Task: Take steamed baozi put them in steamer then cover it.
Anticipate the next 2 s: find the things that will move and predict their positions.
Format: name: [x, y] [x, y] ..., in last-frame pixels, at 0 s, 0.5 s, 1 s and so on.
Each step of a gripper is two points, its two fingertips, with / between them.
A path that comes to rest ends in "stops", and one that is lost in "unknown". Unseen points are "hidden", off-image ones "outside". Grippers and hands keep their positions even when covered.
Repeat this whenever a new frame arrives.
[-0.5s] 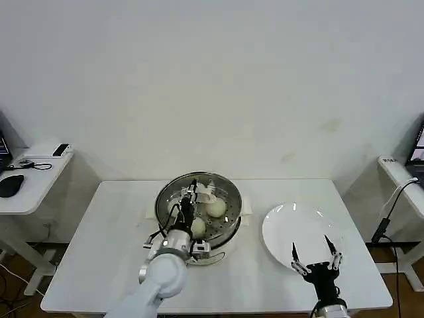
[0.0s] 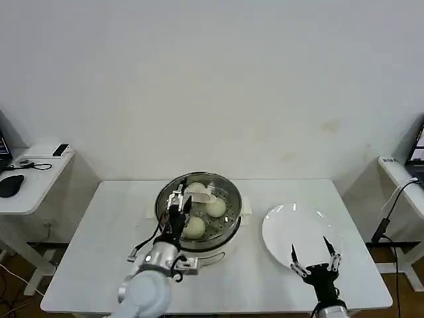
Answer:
robot's left gripper: [191, 181]/[196, 198] [155, 194]/[173, 209] [99, 227]/[128, 230] [91, 250]/[120, 249] [92, 256]/[121, 255]
robot's right gripper: [294, 241]/[321, 235] [288, 246]/[314, 240] [281, 251]/[306, 244] [273, 258]/[297, 251] [268, 262]/[292, 255]

